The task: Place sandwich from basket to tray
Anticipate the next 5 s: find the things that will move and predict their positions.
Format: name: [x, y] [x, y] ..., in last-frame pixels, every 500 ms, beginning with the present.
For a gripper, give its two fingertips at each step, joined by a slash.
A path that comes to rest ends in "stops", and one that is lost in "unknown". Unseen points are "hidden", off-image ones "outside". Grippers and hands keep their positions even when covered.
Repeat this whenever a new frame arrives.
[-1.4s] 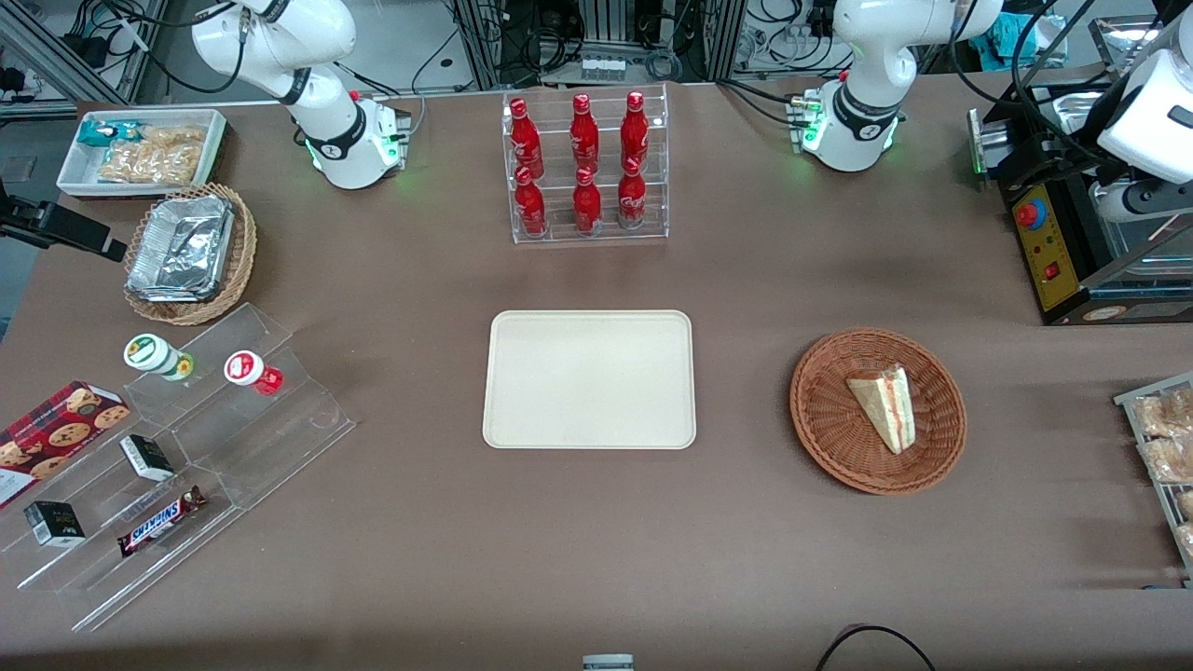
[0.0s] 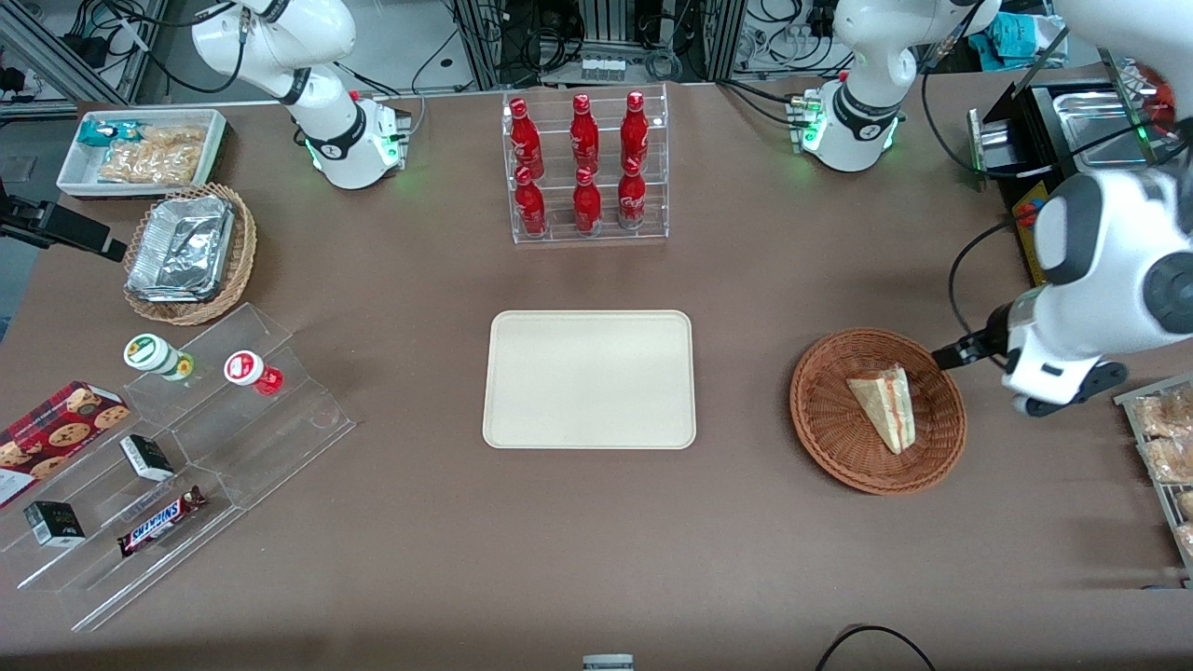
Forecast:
triangular sandwich: [885, 404] [885, 404] [885, 404] [885, 404] [885, 404] [887, 409] [857, 389] [741, 381] [651, 386] [612, 380] [600, 374]
gripper: [939, 357]/[992, 333] [905, 396]/[946, 363] [900, 408]/[939, 375] [879, 405]/[922, 377] [868, 404]/[911, 380] [877, 398]/[893, 389] [876, 380]/[886, 377] [727, 341]/[737, 340] [647, 366]/[656, 364] [602, 350]/[610, 348] [591, 356]/[605, 353]

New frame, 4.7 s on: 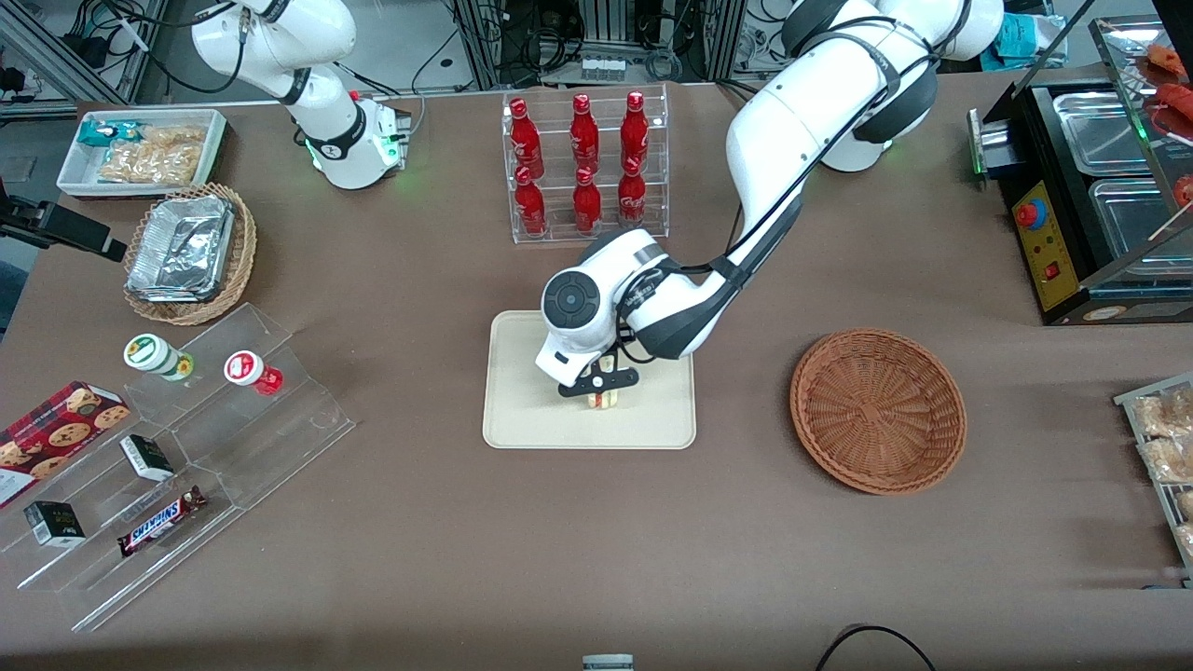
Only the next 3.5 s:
gripper: [595, 350]/[605, 348] [588, 362]/[614, 356] [608, 399]/[658, 380] [812, 432]/[872, 406] [975, 404]/[1043, 378] [973, 302]/[1048, 278] [978, 243]/[1050, 215] [988, 248]/[1060, 219]

